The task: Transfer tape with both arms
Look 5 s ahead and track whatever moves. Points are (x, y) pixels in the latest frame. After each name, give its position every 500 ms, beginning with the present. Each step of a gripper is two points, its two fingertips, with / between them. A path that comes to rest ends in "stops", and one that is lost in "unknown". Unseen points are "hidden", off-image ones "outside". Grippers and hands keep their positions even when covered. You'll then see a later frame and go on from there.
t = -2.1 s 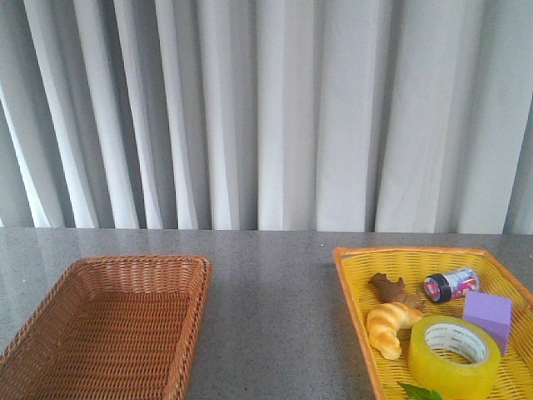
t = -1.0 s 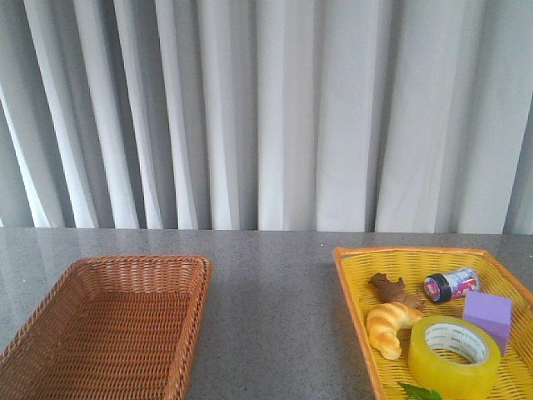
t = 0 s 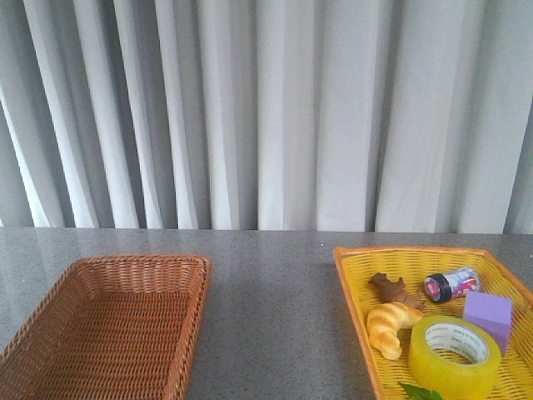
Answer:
yellow tape roll: (454, 358) (454, 358) (454, 358) (454, 358) (454, 358) (454, 358) (454, 357) (456, 348) (439, 308) (294, 327) (272, 367)
robot's left gripper: outside outside outside outside outside/(4, 385) (33, 389)/outside stops
robot's right gripper: outside outside outside outside outside (491, 352)/outside (477, 359)/(507, 366) (486, 359)/(502, 363) (488, 290)/(505, 292) (304, 321)/(316, 315) (289, 355)/(300, 346)

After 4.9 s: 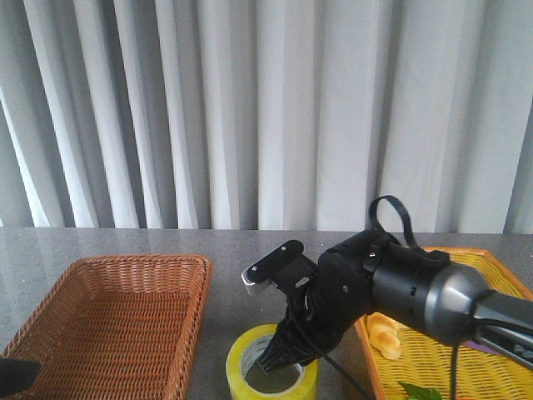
yellow tape roll: (272, 366) (273, 371) (274, 375) (274, 377) (274, 377) (274, 377) (274, 373) (248, 344) (143, 291) (105, 331) (116, 342)
robot's left gripper: (35, 389)/outside (35, 389)/outside (37, 381)/outside (169, 341)/(203, 373) (240, 338)/(268, 365) (253, 350)/(274, 371) (255, 365)/(265, 374) (242, 315)/(251, 325) (118, 265)/(129, 272) (82, 311)/(93, 317) (95, 326)/(106, 332)
robot's right gripper: (290, 353)/(301, 345) (283, 354)/(301, 338) (357, 321)/(383, 308) outside/(531, 395) outside stops

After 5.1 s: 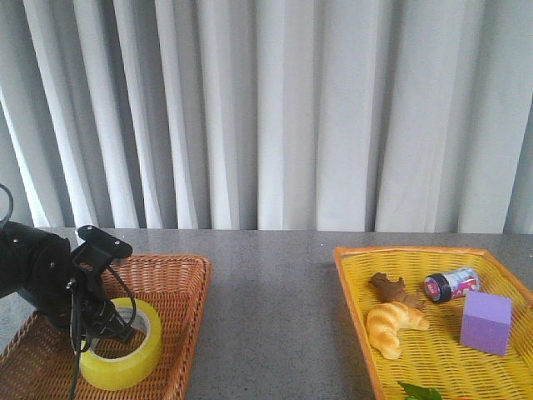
robot's left gripper: (95, 327)/(105, 333) (61, 287)/(95, 302) outside outside outside outside outside outside outside stops

